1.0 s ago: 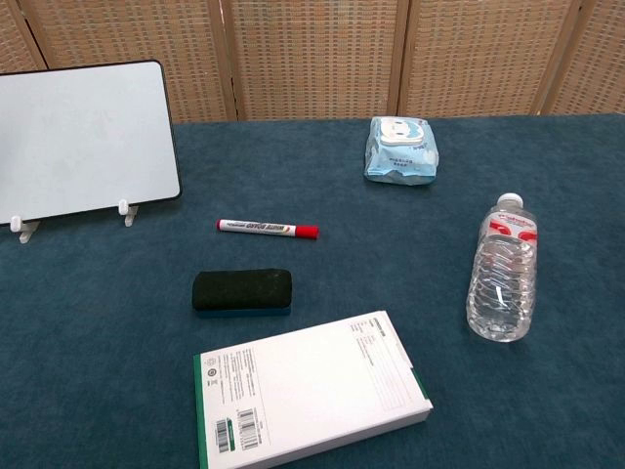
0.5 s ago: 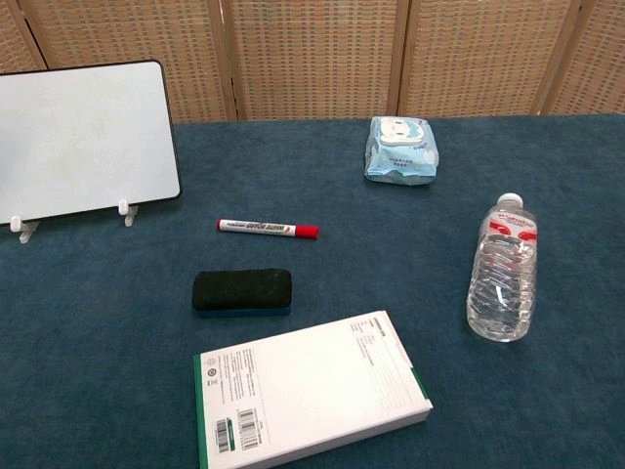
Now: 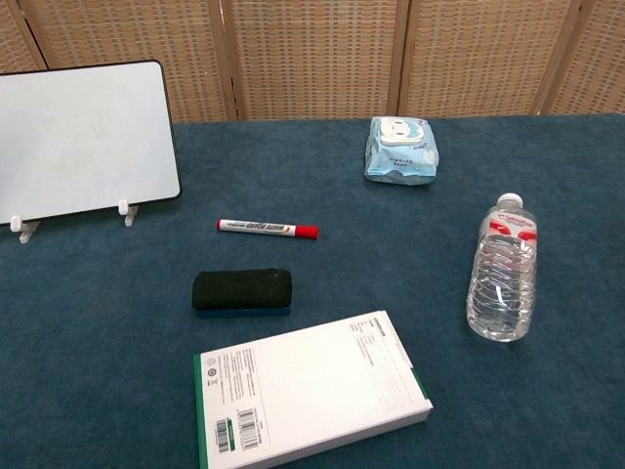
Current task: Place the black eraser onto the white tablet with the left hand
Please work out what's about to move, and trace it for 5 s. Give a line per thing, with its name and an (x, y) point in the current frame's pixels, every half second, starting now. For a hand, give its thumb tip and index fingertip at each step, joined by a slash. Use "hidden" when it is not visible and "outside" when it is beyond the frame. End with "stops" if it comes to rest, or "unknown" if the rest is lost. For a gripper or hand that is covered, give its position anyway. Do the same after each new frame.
black eraser: (242, 292) (242, 292) (242, 292) (242, 292) (242, 292) (242, 292) (242, 292) (243, 291) (244, 289) (233, 263) (156, 174)
left robot hand: outside (0, 200)/(35, 80) (104, 231)/(160, 140) (178, 263)/(220, 196) (207, 292)/(234, 232) (212, 302)/(238, 242) (223, 313)/(245, 253) (228, 314)/(248, 260) (233, 310)/(249, 266) (225, 284)/(238, 244) (150, 195)/(164, 153)

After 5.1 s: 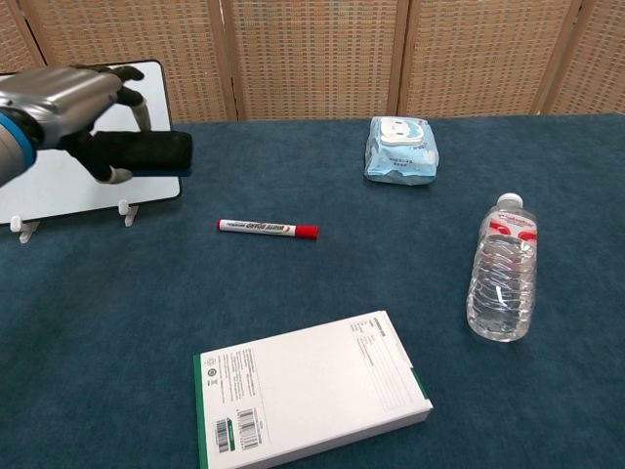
black eraser: (138, 153) (50, 102) (47, 106) (57, 119) (72, 119) (81, 125) (82, 136) stops
left robot hand: (132, 175)/(146, 133) (45, 123)/(58, 81) (36, 126)/(57, 88) (44, 138)/(66, 101) (59, 136)/(80, 101) (67, 142)/(87, 109) (66, 152)/(88, 118) (63, 155)/(92, 106) (59, 149)/(95, 73) (41, 137)/(65, 32) (0, 171)/(9, 56)

